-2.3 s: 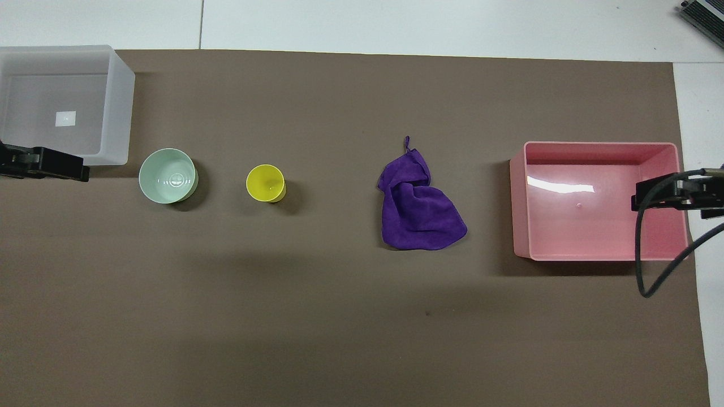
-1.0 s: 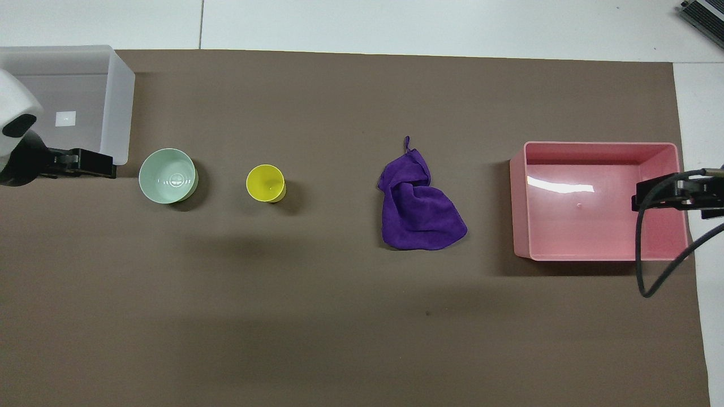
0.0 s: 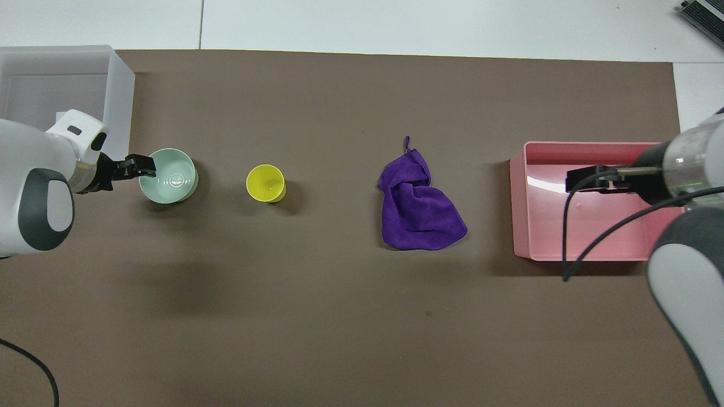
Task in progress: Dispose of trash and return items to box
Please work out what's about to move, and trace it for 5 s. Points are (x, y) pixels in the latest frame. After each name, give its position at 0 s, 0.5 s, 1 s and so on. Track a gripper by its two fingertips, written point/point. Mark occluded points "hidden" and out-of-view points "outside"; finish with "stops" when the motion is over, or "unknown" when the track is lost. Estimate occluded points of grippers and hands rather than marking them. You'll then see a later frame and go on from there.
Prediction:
mint green bowl: (169, 176) (169, 174) (159, 160) (113, 123) (56, 86) (47, 94) (59, 111) stops
purple cloth: (419, 206) (419, 206) (419, 206) (421, 205) (430, 203) (464, 197) (554, 184) (630, 197) (605, 211) (579, 212) (573, 213)
robot's left gripper: (147, 171)/(106, 183) (151, 175)/(131, 184) (137, 175)/(136, 176) (81, 133)/(80, 134) (18, 92)/(17, 92) (13, 100)/(12, 101) (28, 117)/(22, 118) (27, 98)/outside (83, 112)/(32, 109) (197, 151)/(150, 146) (253, 179)/(210, 174)
robot's right gripper: (627, 187)/(570, 185) (481, 172)/(436, 175) (423, 183)/(385, 190) (426, 195)/(398, 200) (423, 196)/(419, 197) (452, 185)/(448, 186) (568, 170)/(563, 170) (644, 191)/(639, 191) (610, 205)/(605, 205) (580, 200)/(564, 199) (633, 186)/(584, 183)

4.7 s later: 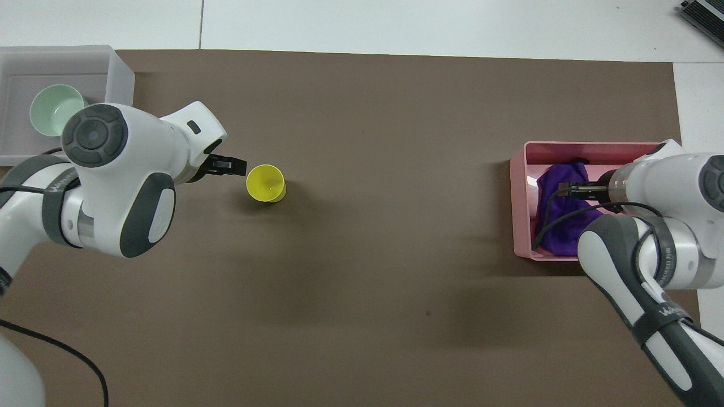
yellow cup: (266, 183) (266, 183) (267, 186) (215, 148) (98, 109) (40, 99) (43, 103) (52, 109) stops
robot's left gripper: (231, 167)/(186, 162) (263, 183)/(223, 179) (253, 186)/(249, 186) (202, 150)/(201, 150) (79, 110)/(77, 111) (11, 99)/(10, 99) (19, 108)/(18, 108) (31, 113)/(30, 114) (37, 104)/(9, 111) (52, 100)/(0, 93) (119, 148)/(62, 137)
robot's right gripper: (596, 194)/(564, 192) (669, 188)/(614, 184) outside/(685, 191) outside/(676, 190) outside/(673, 191) outside/(671, 192) outside/(667, 193) outside/(666, 193) stops

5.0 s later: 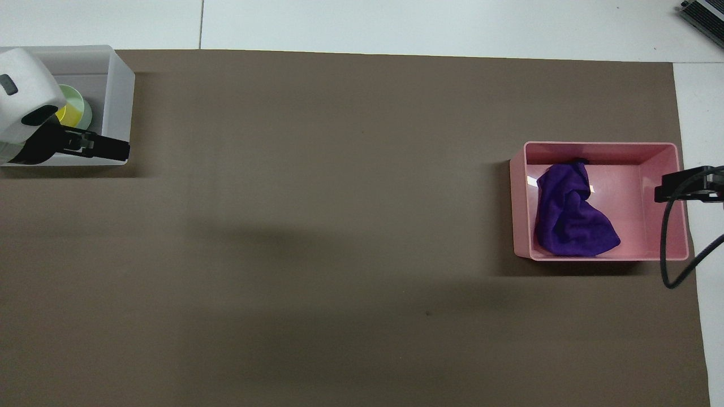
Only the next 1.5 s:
robot's left gripper: (120, 149)/(62, 138) (99, 158)/(36, 147) (109, 169)/(47, 156) (97, 179)/(35, 169)

